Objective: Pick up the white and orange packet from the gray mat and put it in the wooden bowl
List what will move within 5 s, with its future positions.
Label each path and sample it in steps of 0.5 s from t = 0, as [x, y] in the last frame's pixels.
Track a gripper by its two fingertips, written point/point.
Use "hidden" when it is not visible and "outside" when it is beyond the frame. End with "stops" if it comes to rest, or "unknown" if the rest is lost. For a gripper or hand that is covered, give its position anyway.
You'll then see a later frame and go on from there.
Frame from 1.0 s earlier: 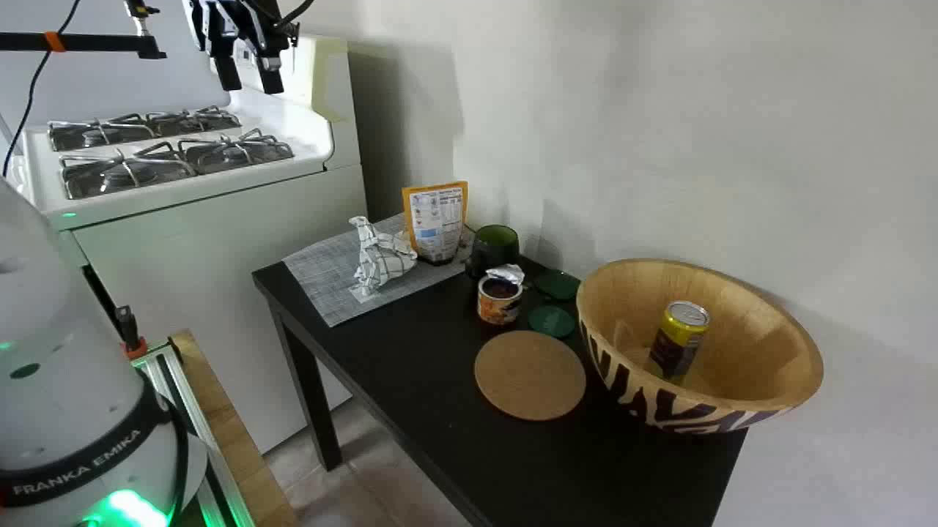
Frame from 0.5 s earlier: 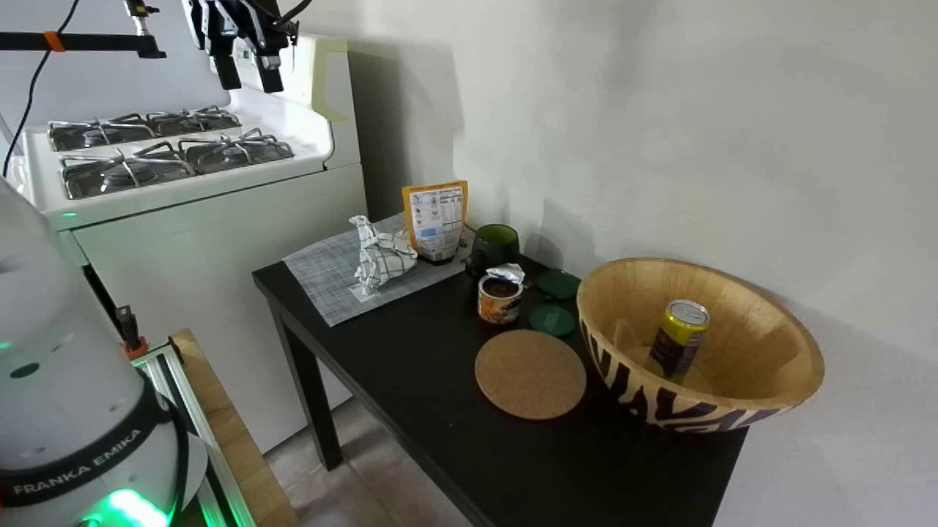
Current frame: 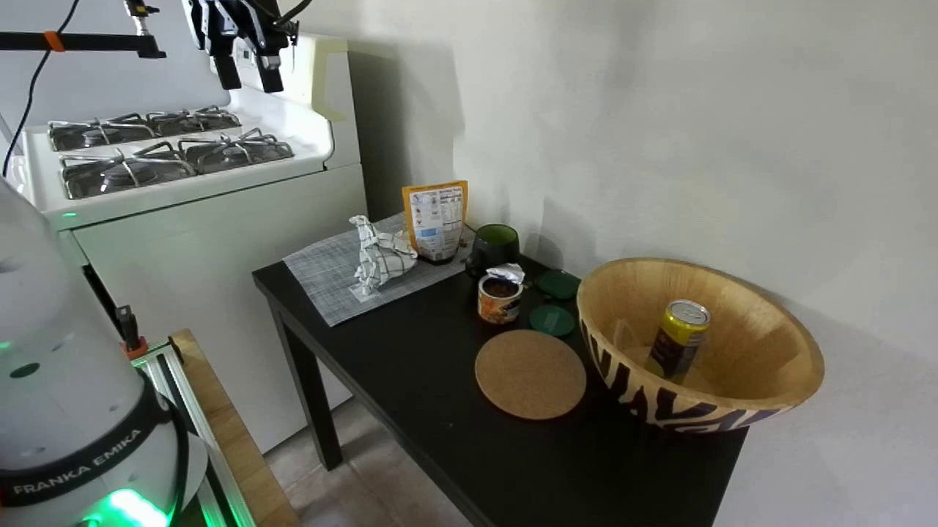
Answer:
white and orange packet: [435, 221] [435, 221] [435, 221] [435, 221] [435, 221] [435, 221] [435, 221] [435, 220] [432, 206] [438, 175] [496, 171]
gripper: [280, 93]/[240, 91] [333, 101]/[311, 93] [398, 162]/[385, 145] [425, 178]/[416, 160] [427, 177]/[418, 160] [433, 181]/[422, 162] [444, 200]/[432, 184] [441, 203]/[438, 200] [437, 194]/[436, 194] [437, 144]/[437, 144] [515, 85]/[515, 84]

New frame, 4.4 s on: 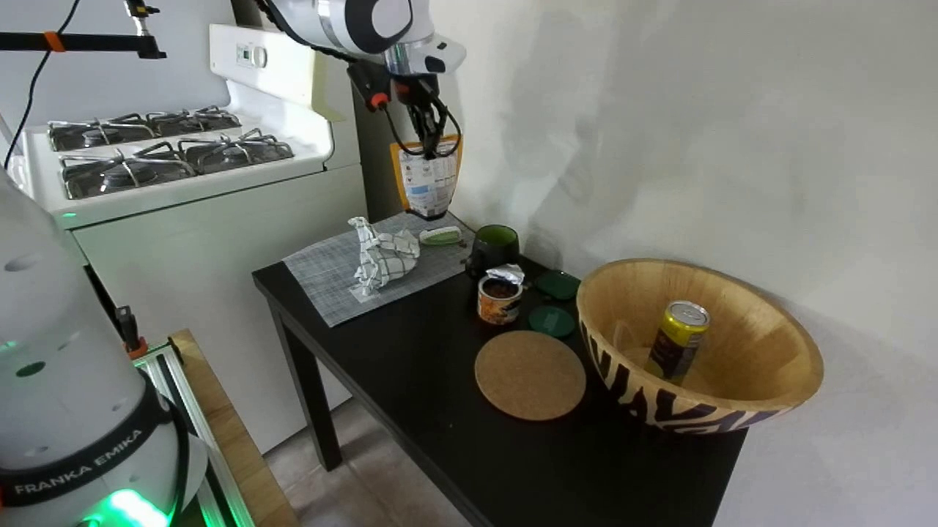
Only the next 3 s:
white and orange packet: [427, 176] [484, 172] [542, 168] [603, 169] [702, 247] [714, 273] [713, 290]
gripper: [432, 157]/[432, 156] [495, 94]/[494, 93] [520, 84]/[520, 83] [601, 139]/[601, 138] [700, 213]/[700, 212] [746, 246]/[747, 245] [713, 260]/[714, 259]

